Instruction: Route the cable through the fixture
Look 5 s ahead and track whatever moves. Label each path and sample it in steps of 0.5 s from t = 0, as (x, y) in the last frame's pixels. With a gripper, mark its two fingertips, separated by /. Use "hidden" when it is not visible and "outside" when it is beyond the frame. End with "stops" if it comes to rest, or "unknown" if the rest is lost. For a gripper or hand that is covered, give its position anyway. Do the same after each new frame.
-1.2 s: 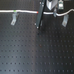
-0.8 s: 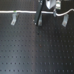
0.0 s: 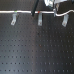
white cable with colored markers: (38, 12) (39, 12) (38, 11) (38, 9) (38, 8) (38, 6) (38, 6) (39, 7) (41, 7) (43, 8) (44, 10)
robot gripper: (54, 16)/(55, 17) (59, 13)/(60, 14) (60, 10)/(61, 10) (60, 6)/(61, 6) outside outside outside outside outside outside outside

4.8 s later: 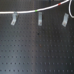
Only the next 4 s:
white cable with colored markers: (44, 9) (45, 10) (46, 11) (45, 10) (45, 10) (45, 10) (44, 10) (43, 10) (43, 10)
robot gripper: outside (71, 2)/(72, 2) (68, 6)/(69, 6) (64, 7)/(65, 7) (61, 6)/(62, 7) (61, 4)/(62, 4) (60, 4)/(61, 4) (59, 5)/(60, 5) (58, 5)/(59, 5)

